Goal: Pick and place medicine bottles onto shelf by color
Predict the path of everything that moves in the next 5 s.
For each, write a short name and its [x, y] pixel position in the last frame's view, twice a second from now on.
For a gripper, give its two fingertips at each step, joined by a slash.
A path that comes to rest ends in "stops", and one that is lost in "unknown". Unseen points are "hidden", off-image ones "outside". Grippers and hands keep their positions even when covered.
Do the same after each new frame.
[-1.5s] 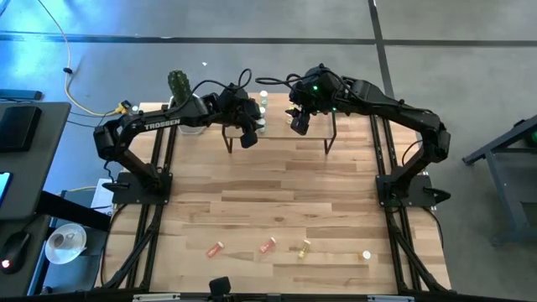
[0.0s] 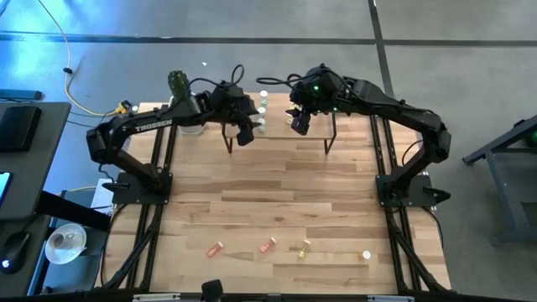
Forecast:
robot's left gripper: [258, 114]/[261, 124] [247, 117]/[249, 128] [241, 140]/[243, 150] [242, 161]/[242, 171] [238, 183]/[236, 194] [235, 193]/[230, 204] stops
robot's right gripper: [287, 111]/[291, 102] [296, 124]/[300, 115] [303, 156]/[307, 147] [303, 191]/[311, 185] [297, 219]/[306, 217] [278, 241]/[284, 240] [286, 249]/[296, 249] [295, 254]/[306, 254] [298, 254]/[308, 255] [299, 252]/[309, 253] [302, 250]/[306, 251]

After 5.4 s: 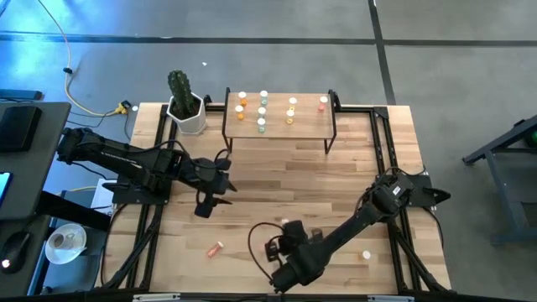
yellow medicine bottle: [288, 229] [279, 202] [281, 173] [257, 177] [256, 163] [252, 155] stops
robot's left gripper: [236, 192]/[232, 203] [240, 191]/[234, 203] [246, 183]/[241, 196] [257, 165]/[254, 178] [256, 156]/[253, 170] [254, 150]/[252, 165] [254, 148]/[253, 159] [255, 148]/[254, 155] [255, 148]/[254, 155] [256, 148]/[256, 156] [258, 146]/[258, 153]
robot's right gripper: [285, 234]/[290, 233] [278, 206]/[283, 203] [282, 178]/[286, 173] [259, 182]/[260, 175] [260, 169]/[260, 162] [255, 160]/[256, 153] [253, 159]/[254, 152] [253, 159]/[253, 152] [253, 159]/[254, 152] [255, 158]/[256, 151] [258, 157]/[261, 143]

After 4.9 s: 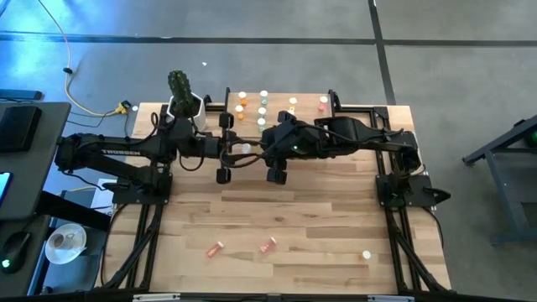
yellow medicine bottle: [250, 152] [250, 157] [249, 160] hidden hidden hidden hidden [263, 127] hidden [293, 125] [291, 125]
robot's left gripper: [258, 146]/[258, 153] [258, 149]/[257, 155] [251, 159]/[250, 165] [252, 159]/[251, 165] [253, 156]/[253, 162] [254, 156]/[253, 162] [254, 152]/[254, 159] [252, 141]/[254, 154] [251, 132]/[253, 145] stops
robot's right gripper: [258, 156]/[260, 143] [260, 158]/[263, 143] [256, 165]/[257, 150] [250, 163]/[251, 149] [248, 165]/[248, 152] [248, 160]/[248, 153] [248, 158]/[249, 152] [256, 152]/[256, 146] [280, 128]/[281, 122] [290, 128]/[292, 122] [288, 126]/[290, 120]

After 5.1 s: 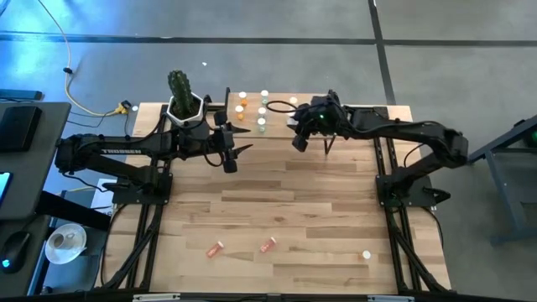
robot's left gripper: [250, 132]/[253, 144] [251, 132]/[253, 144] [250, 132]/[253, 144] [250, 130]/[252, 142] [250, 131]/[252, 143] [250, 131]/[252, 143] [245, 137]/[248, 148] [240, 153]/[243, 164] [231, 190]/[233, 200] [220, 221]/[223, 231] [212, 239]/[216, 249]
robot's right gripper: [287, 126]/[290, 120] [286, 125]/[289, 120] [286, 127]/[289, 122] [287, 127]/[290, 122] [288, 128]/[292, 120] [286, 126]/[291, 117] [285, 123]/[290, 114] [285, 129]/[289, 120] [281, 146]/[285, 137] [279, 164]/[282, 154] [279, 168]/[281, 157]

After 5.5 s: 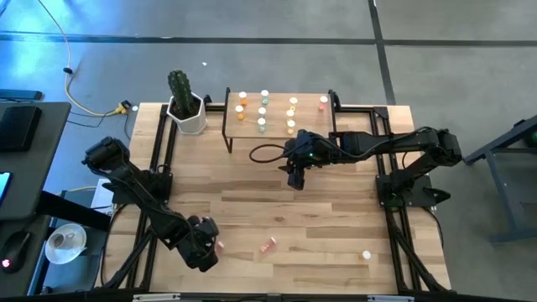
red medicine bottle: [215, 249] [215, 249] [215, 249] [230, 244] [260, 230] [278, 209] [286, 187] [289, 174] [290, 168] stops
robot's left gripper: [209, 243]/[214, 252] [211, 247]/[215, 256] [211, 246]/[214, 253] [224, 245]/[226, 249] [261, 231]/[262, 236] [286, 205]/[287, 211] [291, 186]/[292, 192] [294, 175]/[295, 180] [294, 166]/[295, 172] stops
robot's right gripper: [279, 168]/[282, 157] [279, 168]/[281, 157] [281, 169]/[284, 158] [284, 185]/[284, 175] [289, 200]/[287, 191] [298, 199]/[294, 189] [292, 190]/[289, 179] [292, 180]/[291, 170] [293, 176]/[293, 165] stops

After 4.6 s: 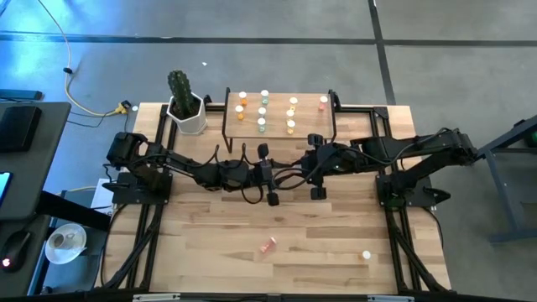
red medicine bottle: [291, 167] [291, 165] [312, 133] [324, 107] [323, 110] [323, 113] [322, 116] stops
robot's left gripper: [295, 166]/[296, 172] [291, 159]/[295, 172] [278, 147]/[283, 160] [261, 135]/[267, 147] stops
robot's right gripper: [293, 174]/[293, 166] [293, 170]/[293, 163] [312, 132]/[315, 126] [324, 111]/[327, 106] [320, 116]/[323, 112] [318, 117]/[320, 112] [319, 118]/[322, 114] [319, 119]/[322, 115] [319, 121]/[324, 114] [320, 119]/[325, 111] [320, 137]/[325, 128]

